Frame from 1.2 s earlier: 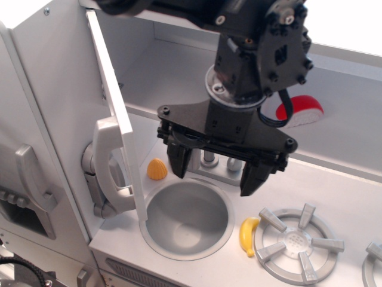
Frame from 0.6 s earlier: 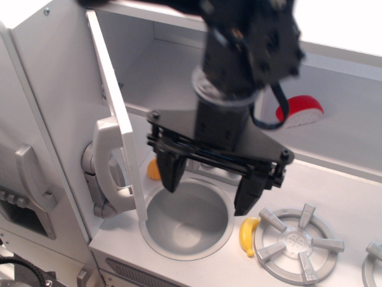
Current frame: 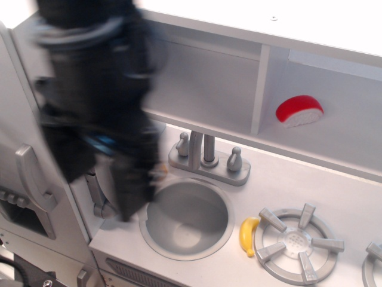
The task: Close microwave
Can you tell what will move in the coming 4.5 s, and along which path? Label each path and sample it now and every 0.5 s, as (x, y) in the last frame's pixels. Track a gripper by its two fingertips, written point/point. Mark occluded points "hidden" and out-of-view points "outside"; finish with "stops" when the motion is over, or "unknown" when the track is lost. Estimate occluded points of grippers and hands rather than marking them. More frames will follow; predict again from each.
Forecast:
white microwave door: (116, 120) (116, 120) (123, 114) (137, 104) (150, 97) (162, 90) (171, 81) (175, 73) stops
black robot gripper: (72, 181)/(128, 220) (56, 158)/(101, 191) (75, 148)/(122, 175) (107, 138)/(156, 160) (137, 125)/(187, 143) (167, 112)/(219, 125) (191, 98)/(243, 107) (199, 91)/(250, 97) (172, 111)/(224, 120) (122, 130)/(175, 139)

